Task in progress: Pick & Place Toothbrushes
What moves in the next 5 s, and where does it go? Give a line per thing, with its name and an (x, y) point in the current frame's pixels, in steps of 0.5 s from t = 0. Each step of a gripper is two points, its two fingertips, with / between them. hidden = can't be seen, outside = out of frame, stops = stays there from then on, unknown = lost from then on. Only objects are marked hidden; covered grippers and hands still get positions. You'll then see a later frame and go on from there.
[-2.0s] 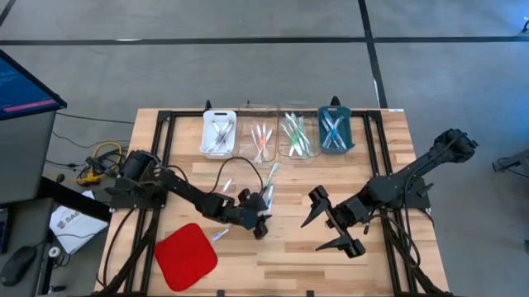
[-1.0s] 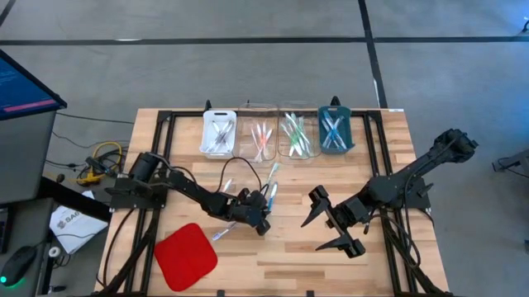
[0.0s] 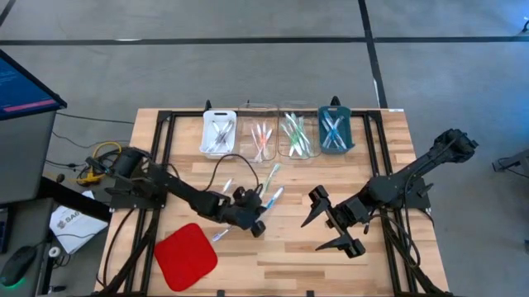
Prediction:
blue toothbrush: (269, 205) (266, 200) (258, 196) (255, 200) (255, 200) (255, 200) (256, 202) (271, 181) (308, 125) (331, 120) (333, 129)
robot's left gripper: (265, 208)/(265, 208) (263, 205)/(263, 205) (254, 198)/(254, 199) (252, 205)/(252, 205) (253, 202)/(253, 202) (253, 203)/(253, 203) (253, 203)/(254, 203) (237, 205)/(240, 215) (200, 202)/(206, 222) (193, 214)/(195, 234) (193, 216)/(195, 236)
robot's right gripper: (316, 250)/(302, 228) (316, 250)/(302, 228) (308, 239)/(296, 217) (277, 207)/(270, 192) (266, 205)/(259, 190) (260, 204)/(254, 189) (257, 199)/(256, 196) (254, 200)/(254, 198) (298, 126)/(299, 125) (335, 110)/(336, 110) (334, 123)/(334, 123)

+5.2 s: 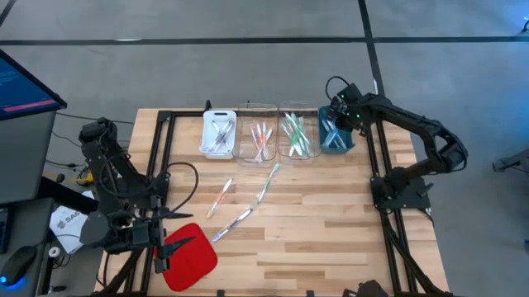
robot's left gripper: (193, 216)/(195, 236) (192, 218)/(194, 238) (192, 217)/(194, 238) (192, 218)/(194, 238) (192, 218)/(194, 238) (194, 216)/(196, 236) (195, 215)/(197, 234) (195, 215)/(197, 235) (202, 220)/(204, 240) (235, 220)/(237, 236) (237, 217)/(239, 229)
robot's right gripper: (336, 126)/(337, 126) (339, 130)/(339, 130) (331, 132)/(331, 133) (330, 130)/(335, 133) (329, 109)/(337, 115) (316, 89)/(321, 88) (293, 129)/(294, 124) (275, 166)/(272, 159) (275, 205)/(268, 193) (296, 241)/(286, 227) (301, 248)/(290, 234)

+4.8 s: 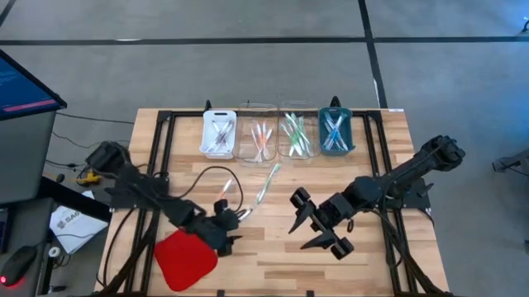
purple toothbrush: (232, 224) (232, 224) (235, 221) (232, 193) (224, 151) (220, 129) (221, 133) (221, 135) stops
robot's left gripper: (240, 223)/(241, 237) (234, 219)/(236, 229) (235, 222)/(235, 222) (236, 181)/(236, 181) (224, 125)/(224, 125) (223, 125)/(224, 125) (220, 129)/(221, 129) (217, 128)/(222, 130) (216, 120)/(226, 125) (227, 150)/(233, 157) (214, 190)/(219, 196)

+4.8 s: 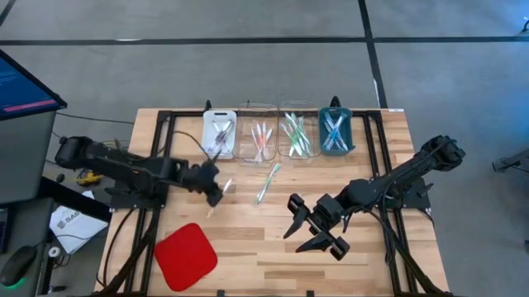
orange toothbrush: (220, 198) (221, 198) (226, 197) (227, 198) (228, 198) (231, 197) (236, 204) (241, 200) (248, 193) (255, 197) (258, 197)
robot's left gripper: (217, 183)/(222, 189) (213, 193)/(218, 198) (219, 189)/(224, 195) (220, 188)/(225, 194) (224, 192)/(229, 197) (230, 196)/(230, 196) (238, 205)/(238, 205) (242, 202)/(242, 203) (249, 196)/(249, 196) (256, 202)/(256, 202) (261, 197)/(261, 197)
robot's right gripper: (296, 252)/(284, 239) (295, 251)/(284, 238) (293, 249)/(282, 236) (293, 249)/(282, 236) (293, 249)/(282, 236) (292, 249)/(281, 236) (274, 228)/(268, 217) (264, 201)/(263, 191) (263, 201)/(262, 190) stops

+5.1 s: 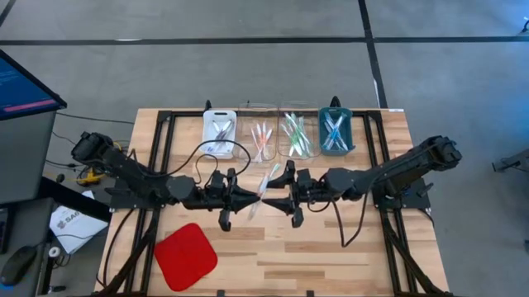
orange toothbrush: (259, 196) (260, 192) (262, 192) (264, 194) (261, 154) (260, 134) (260, 133) (261, 136) stops
robot's left gripper: (261, 197)/(261, 197) (262, 193)/(262, 194) (264, 191)/(264, 192) (263, 196)/(263, 202) (235, 212)/(229, 227) (231, 212)/(227, 226) (231, 225)/(227, 239) (221, 235)/(216, 249) stops
robot's right gripper: (261, 199)/(260, 185) (260, 191)/(260, 181) (260, 188)/(260, 185) (259, 189)/(259, 188) (258, 161)/(258, 160) (270, 104)/(271, 104) (249, 114)/(250, 114) (261, 121)/(262, 121) (270, 124)/(271, 124) (269, 130)/(270, 130) (263, 126)/(270, 126)

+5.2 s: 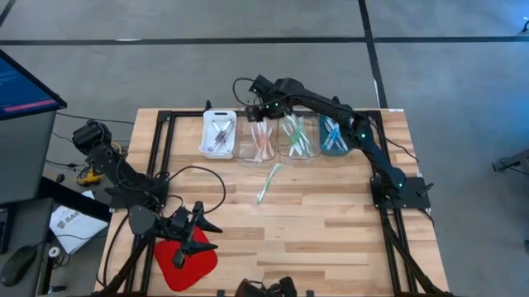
green toothbrush: (268, 183) (268, 183) (268, 183) (268, 183) (268, 183) (269, 182) (273, 184) (274, 185) (274, 185) (274, 190) (274, 194)
robot's left gripper: (222, 233)/(217, 247) (222, 233)/(217, 247) (238, 222)/(238, 235) (251, 196)/(254, 204) (263, 190)/(266, 195) (261, 182)/(264, 187) (263, 183)/(267, 188) (265, 186)/(268, 191) (268, 191)/(271, 197) (270, 194)/(273, 198) (266, 202)/(266, 203)
robot's right gripper: (259, 121)/(269, 120) (252, 146)/(260, 136) (240, 225)/(244, 206) outside/(241, 274) outside/(242, 288) outside/(238, 279) outside/(240, 285) outside/(240, 284) stops

